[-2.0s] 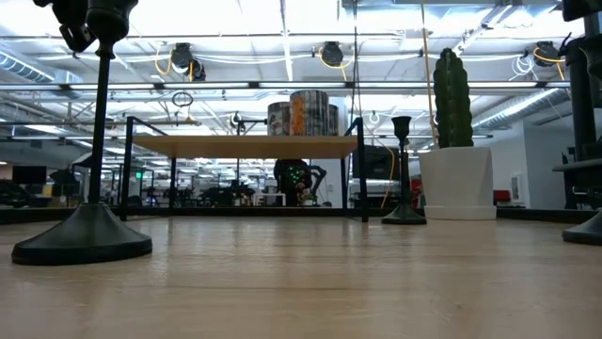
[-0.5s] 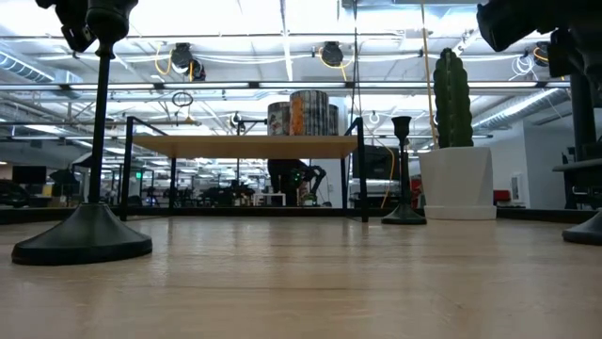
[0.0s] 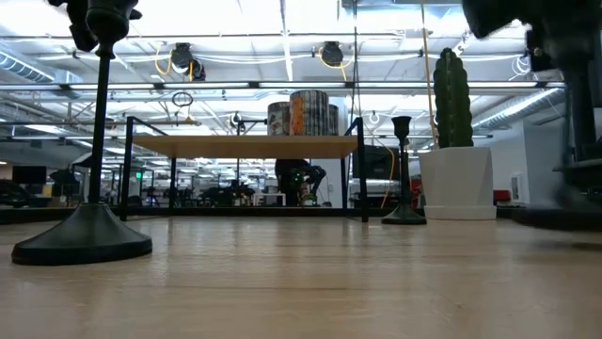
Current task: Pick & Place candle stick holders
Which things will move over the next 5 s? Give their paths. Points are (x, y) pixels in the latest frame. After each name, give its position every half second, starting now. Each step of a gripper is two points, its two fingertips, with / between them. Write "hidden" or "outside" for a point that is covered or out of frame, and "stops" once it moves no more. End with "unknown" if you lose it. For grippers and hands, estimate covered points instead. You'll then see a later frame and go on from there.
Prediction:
black candlestick holder: (576, 130) (406, 81) (304, 72) (273, 68) (266, 65) (263, 61) (259, 56) (256, 51) (252, 46) stops
robot's left gripper: (143, 17)/outside outside outside (293, 16)/outside (320, 41)/(319, 8) (333, 41)/(333, 6) (333, 31)/(334, 10) (331, 34)/(332, 13) (326, 33)/(327, 25) (325, 31)/(325, 28) (322, 35)/(323, 32)
robot's right gripper: (576, 71)/(576, 73) (432, 21)/(432, 23) (351, 32)/(352, 34) (319, 35)/(320, 37) (317, 33)/(317, 34) (314, 30)/(315, 32) (314, 27)/(314, 29) (311, 22)/(313, 32) (310, 20)/(313, 36) (309, 16)/(313, 39) (311, 10)/(317, 45)

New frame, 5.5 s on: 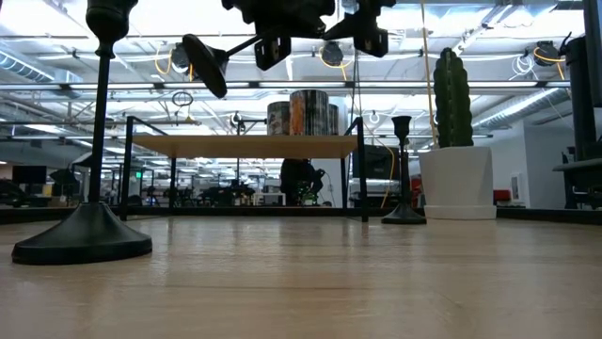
black candlestick holder: (247, 44) (238, 36) (229, 27) (223, 29) (224, 48) (222, 84) (209, 103) (205, 108) stops
robot's left gripper: (319, 39)/(319, 36) (318, 45)/(318, 43) (290, 18)/(291, 16) (264, 7)/(266, 6) (255, 30)/(256, 29) (248, 63)/(249, 63) (226, 83)/(227, 82) (226, 91)/(226, 91) (223, 91)/(224, 90) (223, 96)/(224, 95) (223, 97)/(224, 95)
robot's right gripper: outside/(326, 34) outside/(349, 16) outside/(395, 1) outside (430, 3)/(430, 3) (431, 17)/(431, 17) (433, 28)/(433, 28) stops

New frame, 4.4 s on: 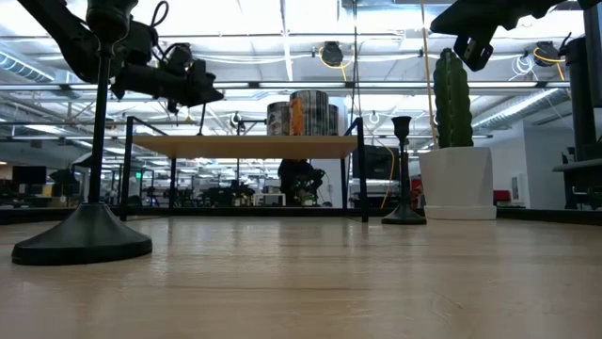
robot's left gripper: (223, 94)/(224, 93) (223, 97)/(224, 95) (224, 95)/(226, 94) (223, 95)/(228, 91) (219, 94)/(227, 87) (207, 79)/(215, 72) (199, 44)/(207, 36) outside outside outside outside

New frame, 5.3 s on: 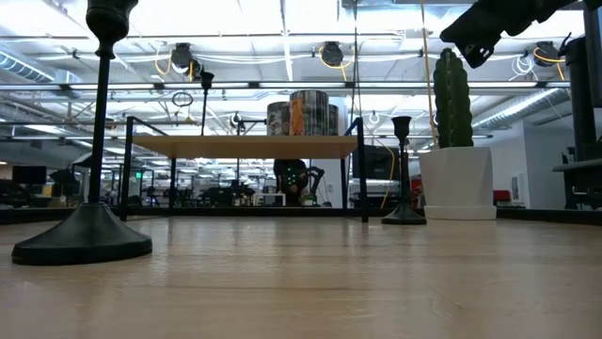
tall black candlestick holder: (96, 139) (96, 139) (96, 139) (96, 139) (96, 139) (94, 139) (91, 139) (87, 139) (137, 81) (184, 42) (196, 44)
robot's left gripper: outside outside outside (114, 32)/outside (122, 39)/outside (126, 57)/(109, 15) (127, 47)/(121, 33) (98, 62)/(96, 59) (131, 20)/(130, 17) outside (178, 2)/(179, 1)

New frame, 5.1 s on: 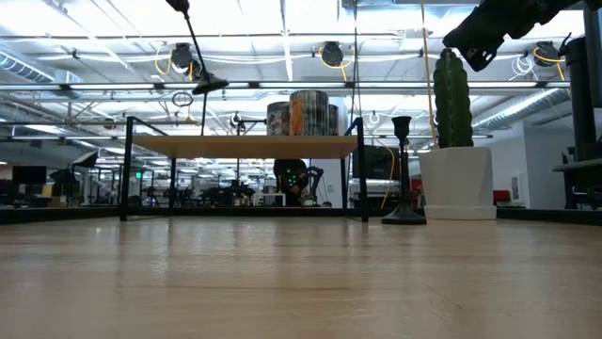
tall black candlestick holder: (197, 46) (212, 64) (222, 76) (223, 93) (226, 98) (228, 99) (230, 100) (231, 102) (232, 103) (233, 103) (238, 105)
robot's left gripper: (180, 9)/(181, 8) (199, 37)/(200, 36) (209, 43)/(210, 42) (213, 65)/(214, 65) (215, 71)/(216, 70) (219, 69)/(220, 68) (223, 68)/(224, 67) (227, 75)/(228, 74) (224, 75)/(225, 75) (226, 75)/(229, 74) (232, 75)/(236, 73)

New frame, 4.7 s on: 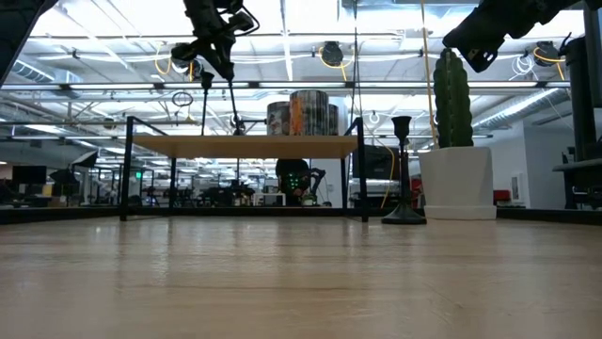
robot's left gripper: (225, 76)/(229, 74) (231, 75)/(234, 73) (228, 60)/(231, 58) (221, 28)/(224, 25) (184, 12)/(187, 9) (157, 18)/(161, 15) (157, 40)/(160, 37) (154, 56)/(156, 53) stops
robot's right gripper: (446, 43)/(446, 44) (446, 43)/(446, 44) (446, 43)/(446, 44) (446, 43)/(446, 44) (424, 23)/(424, 24) (416, 48)/(416, 49) (417, 80)/(416, 81) (409, 99)/(405, 98) (407, 119)/(402, 118) (399, 134)/(398, 133) (405, 127)/(405, 127)

